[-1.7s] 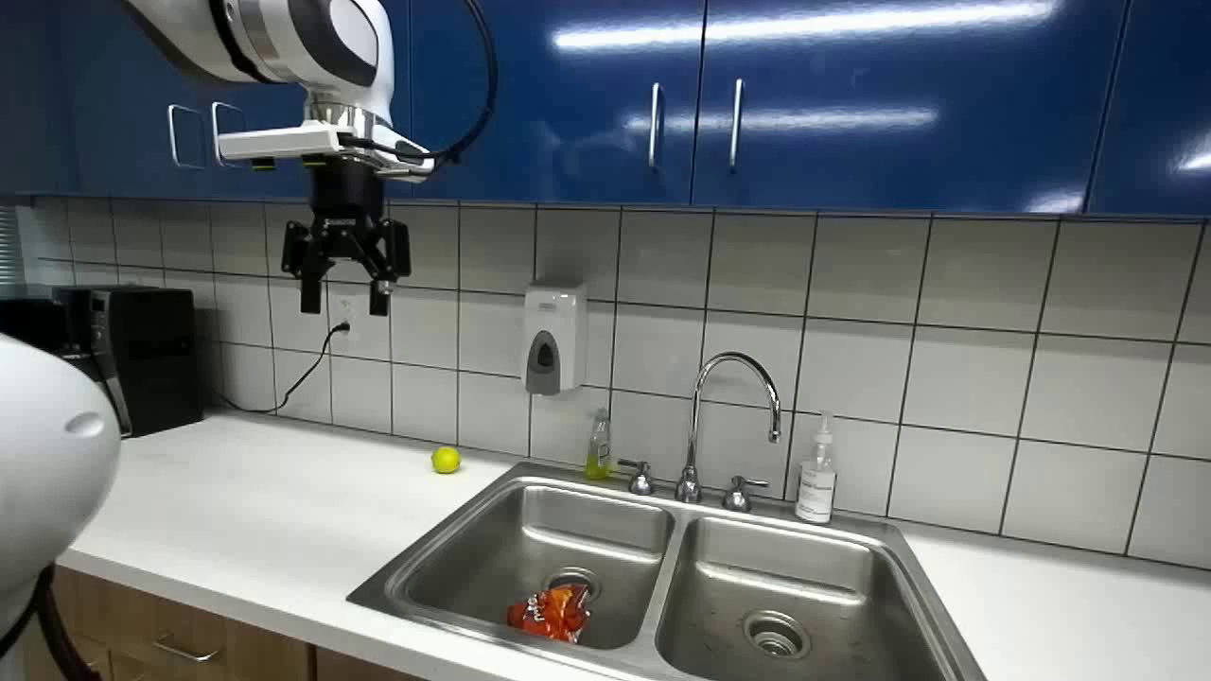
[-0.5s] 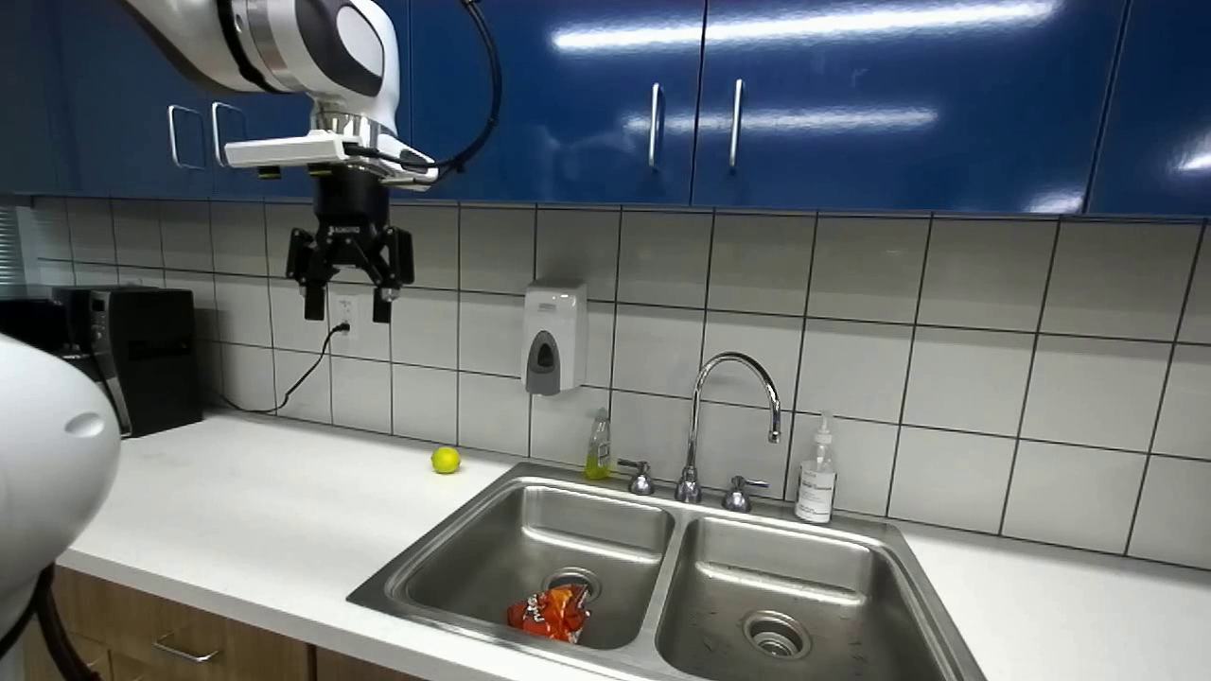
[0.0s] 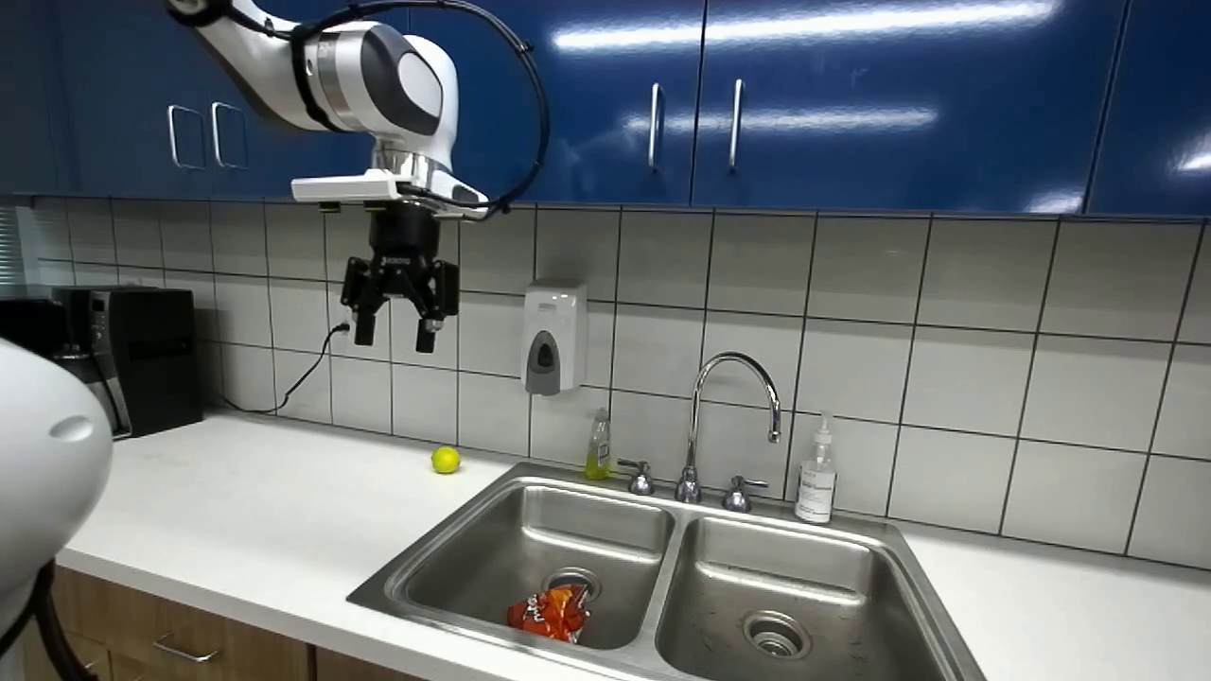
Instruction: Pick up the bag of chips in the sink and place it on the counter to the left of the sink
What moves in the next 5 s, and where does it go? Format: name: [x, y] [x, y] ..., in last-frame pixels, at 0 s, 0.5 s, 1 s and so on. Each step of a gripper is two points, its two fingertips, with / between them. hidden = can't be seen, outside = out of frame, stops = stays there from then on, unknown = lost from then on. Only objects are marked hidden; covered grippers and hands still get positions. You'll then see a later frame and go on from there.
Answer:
gripper: [426, 352]/[366, 346] [470, 365]/[416, 356] [485, 408]/[432, 397] [490, 458]/[437, 445] [494, 500]/[444, 485] [505, 527]/[460, 511] [521, 532]/[483, 517] [554, 542]/[519, 528] [580, 564]/[544, 550] [566, 584]/[531, 571] [567, 598]/[534, 584]

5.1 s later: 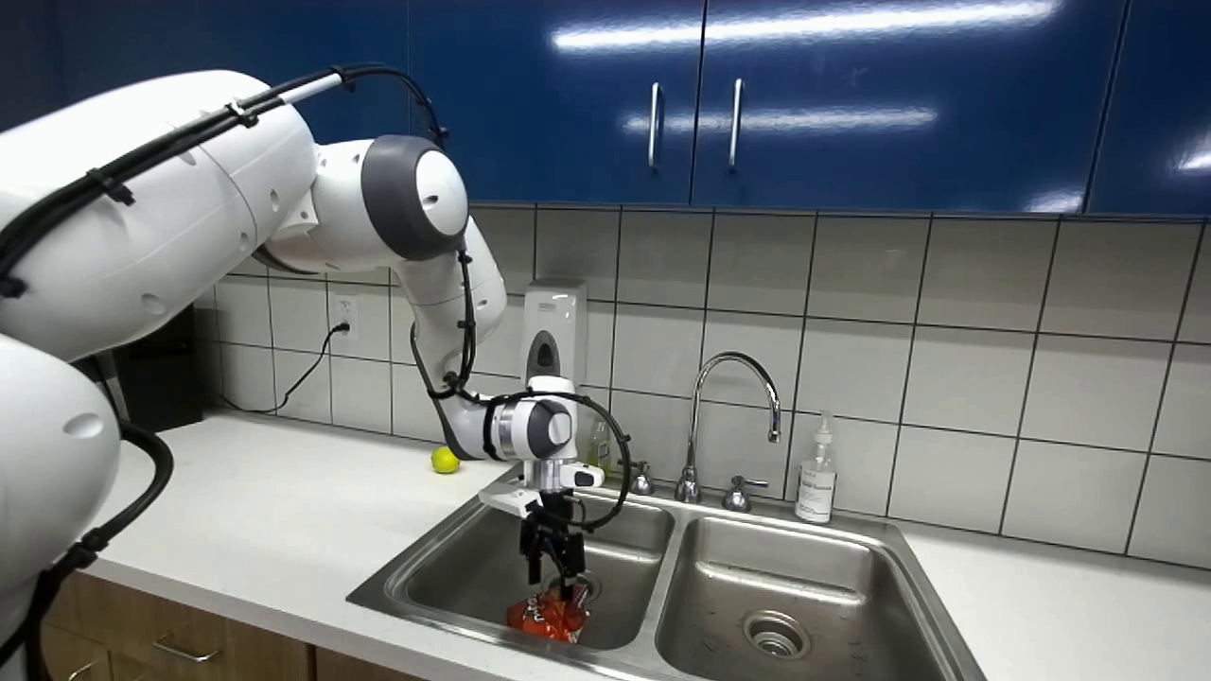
red-orange chip bag: [549, 613] [549, 614] [549, 615] [550, 613] [549, 609] [552, 594] [556, 574] [554, 541] [531, 525] [476, 517] [402, 511]
gripper: [568, 600]/[536, 586] [571, 607]/[539, 593] [572, 610]/[542, 596] [563, 610]/[549, 604] [552, 600]/[551, 600] [549, 597]/[549, 597] [555, 563]/[555, 563] [553, 534]/[553, 534] [538, 514]/[537, 514] [480, 507]/[480, 507] [407, 502]/[406, 502]

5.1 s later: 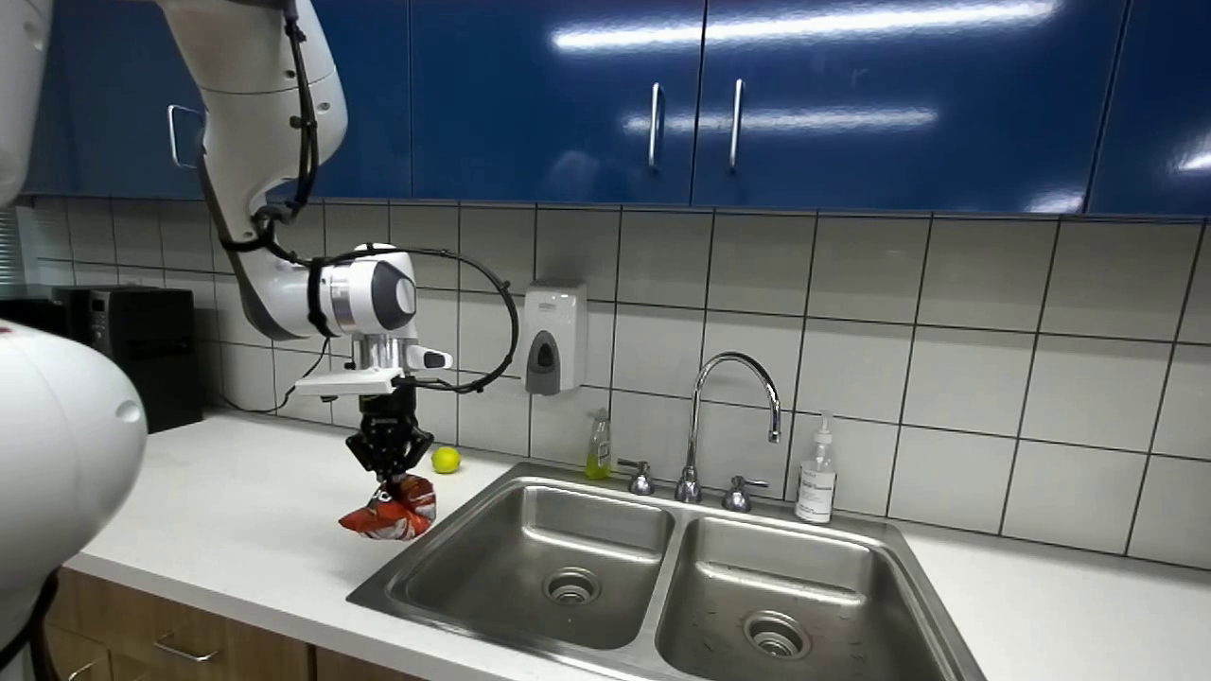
red-orange chip bag: [392, 511] [347, 518] [308, 524] [308, 526] [308, 528] [311, 531] stops
gripper: [397, 500]/[396, 500] [335, 499]/[334, 499] [309, 516]/[308, 516] [300, 523]/[299, 524] [303, 520]/[303, 520] [313, 520]/[310, 520] [330, 515]/[299, 516] [344, 492]/[297, 492] [359, 471]/[314, 469] [396, 473]/[352, 470] [425, 476]/[379, 471]

